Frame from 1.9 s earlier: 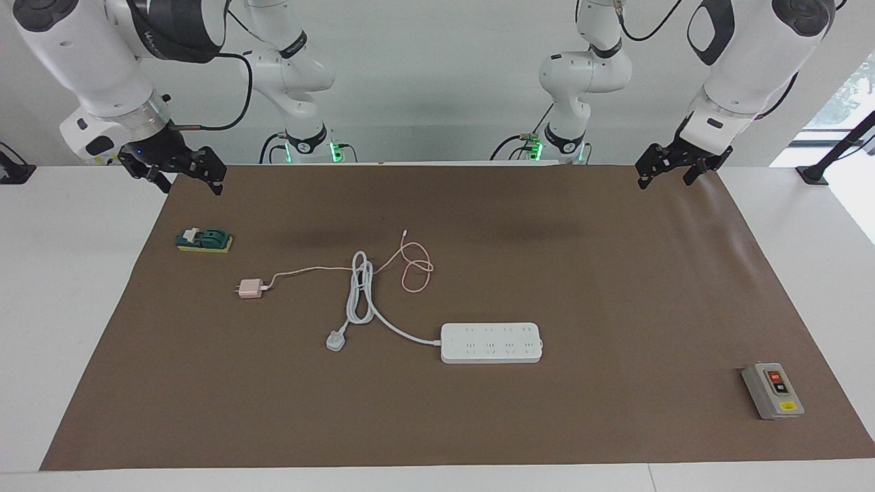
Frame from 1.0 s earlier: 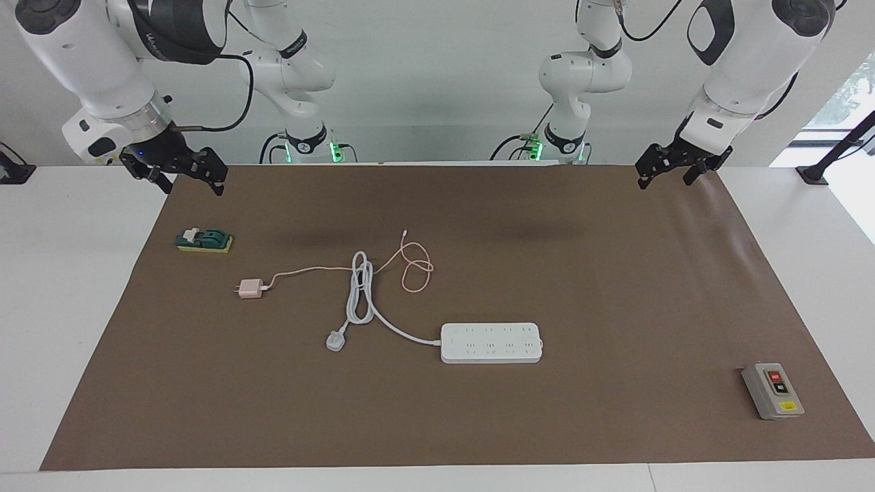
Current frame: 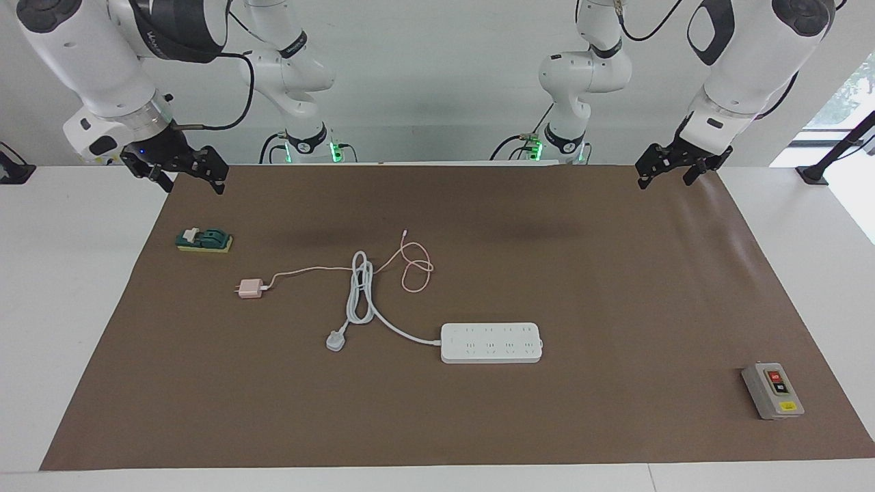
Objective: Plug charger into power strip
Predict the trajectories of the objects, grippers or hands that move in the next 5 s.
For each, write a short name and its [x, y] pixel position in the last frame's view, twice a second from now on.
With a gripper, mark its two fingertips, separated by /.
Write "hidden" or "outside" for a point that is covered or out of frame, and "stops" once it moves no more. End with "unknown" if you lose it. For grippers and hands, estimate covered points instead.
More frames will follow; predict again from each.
robot's left gripper: [644, 184]/[685, 180] [649, 177]/[691, 173] [610, 174]/[644, 183] [574, 185]/[597, 204] [553, 205]/[562, 228] [531, 227]/[528, 250] [482, 220]/[474, 243] [488, 227]/[481, 250] [492, 235]/[486, 257] stops
robot's right gripper: [171, 188]/[219, 190] [175, 184]/[220, 191] [186, 178]/[222, 196] [196, 179]/[212, 207] [206, 207]/[201, 241] [217, 231]/[207, 267] [228, 250]/[229, 283] [233, 256]/[234, 287] [237, 260]/[233, 292] [242, 265]/[237, 297] [245, 266]/[240, 298]

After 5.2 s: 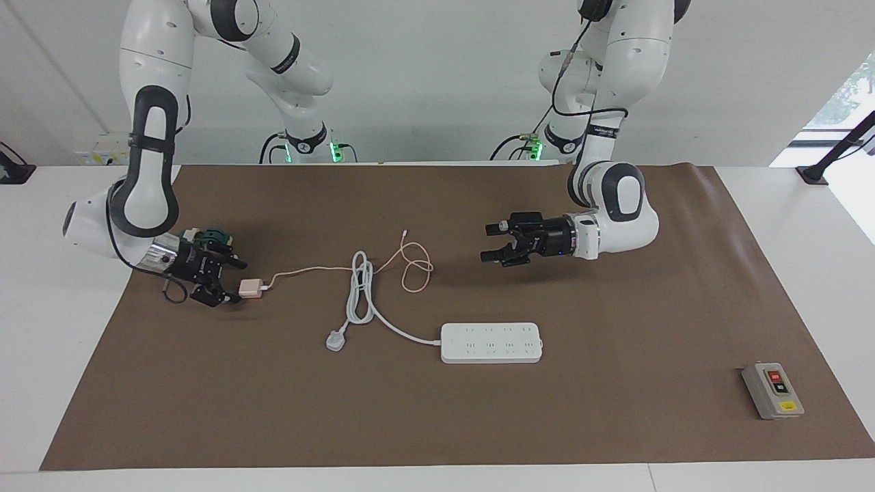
pink charger with cable: [250, 288] [251, 287] [257, 283] [283, 278] [352, 247] [407, 238] [438, 241] [459, 243] [468, 246] stops
robot's left gripper: [490, 232]/[484, 257] [490, 232]/[484, 257] [490, 232]/[485, 257] [490, 232]/[485, 257] [491, 232]/[485, 257] [491, 232]/[485, 257] [483, 229]/[478, 255] [472, 226]/[468, 252] stops
robot's right gripper: [245, 268]/[239, 299] [249, 272]/[245, 297] [254, 280]/[252, 295] [280, 274]/[279, 292] [346, 239]/[347, 257] [415, 232]/[416, 250] [427, 237]/[427, 254] [454, 238]/[455, 254] [462, 243]/[463, 259] stops

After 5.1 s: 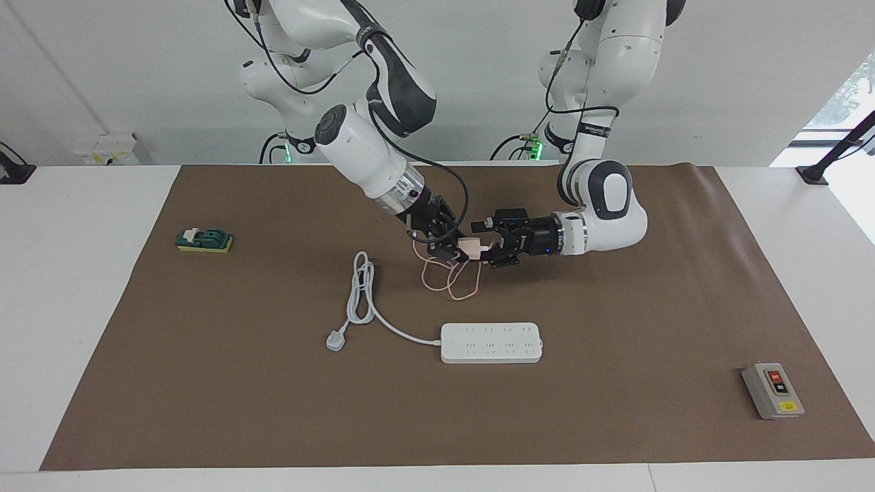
pink charger with cable: [469, 249] [469, 249] [468, 249] [468, 249] [468, 249] [471, 249] [484, 256] [512, 276] [561, 288] [603, 280] [623, 275]
robot's left gripper: [475, 229]/[472, 257] [480, 232]/[479, 263] [481, 243]/[482, 272] [475, 240]/[476, 269] [469, 246]/[469, 261] [470, 247]/[470, 258] [486, 254]/[485, 264] [512, 274]/[513, 283] [567, 293]/[571, 298] [601, 280]/[610, 283] [620, 277]/[630, 279]
robot's right gripper: [463, 243]/[464, 259] [463, 243]/[464, 259] [462, 244]/[463, 260] [462, 244]/[463, 260] [462, 244]/[463, 260] [464, 244]/[464, 260] [460, 233]/[461, 266] [449, 235]/[446, 268] [421, 236]/[423, 265] [351, 222]/[381, 234] [290, 190]/[330, 197]

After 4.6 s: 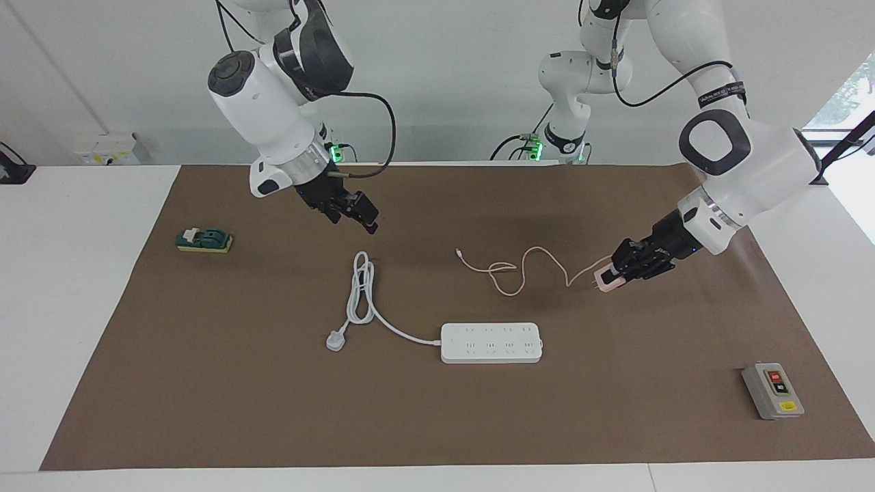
pink charger with cable: [610, 277] [626, 275] [642, 269] [643, 269] [615, 266] [586, 283] [559, 321] [537, 320] [533, 321] stops
robot's left gripper: [607, 279]/[616, 282] [623, 277]/[634, 278] [637, 269]/[649, 268] [649, 276]/[655, 267] [621, 272]/[622, 262] [594, 290]/[594, 277] [567, 328]/[564, 314] [546, 327]/[543, 313] [539, 331]/[536, 318] stops
robot's right gripper: [337, 219]/[371, 229] [272, 184]/[312, 192] [216, 177]/[259, 186] [201, 194]/[245, 202] [205, 191]/[248, 199] [195, 190]/[237, 199] [184, 190]/[226, 199] [175, 194]/[220, 198] stops

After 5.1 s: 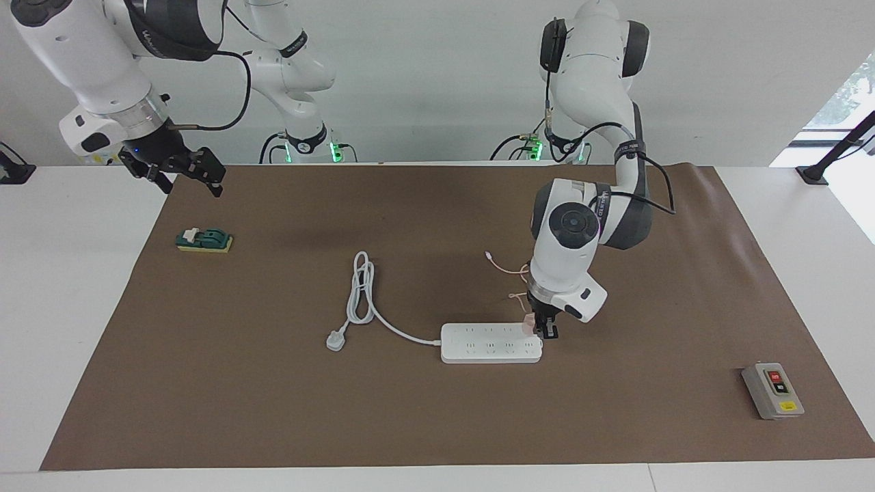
robot's left gripper: [539, 330]/[536, 318] [539, 331]/[536, 318] [538, 329]/[536, 317] [534, 329]/[532, 316] [535, 327]/[533, 315] [535, 329]/[533, 316] [534, 329]/[533, 317] [533, 329]/[532, 317] [532, 331]/[531, 319] [531, 334]/[530, 313] [567, 313]/[567, 276]

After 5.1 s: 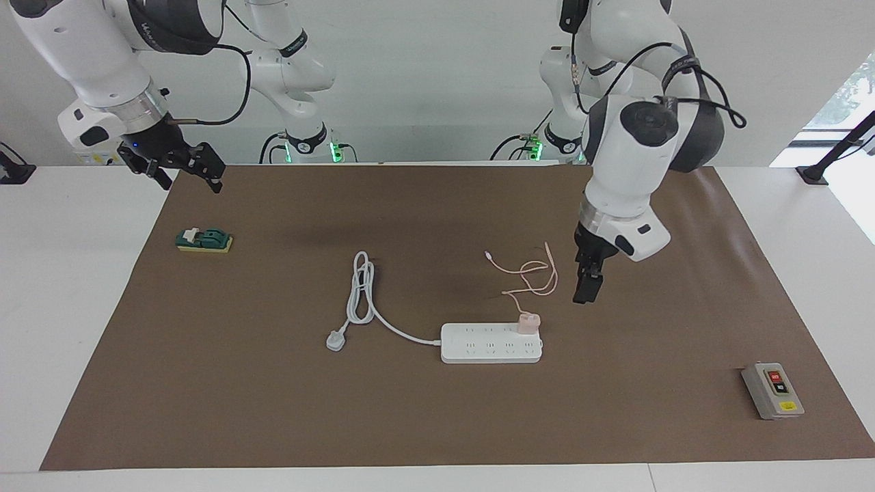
robot's left gripper: [581, 299]/[582, 262] [657, 249]/[676, 222] [673, 178]/[711, 168] [670, 169]/[709, 161] [664, 166]/[705, 160] [652, 168]/[695, 163] [650, 173]/[693, 168] [649, 182]/[694, 179] [645, 183]/[691, 181] [632, 181]/[677, 181] [630, 180]/[675, 180]

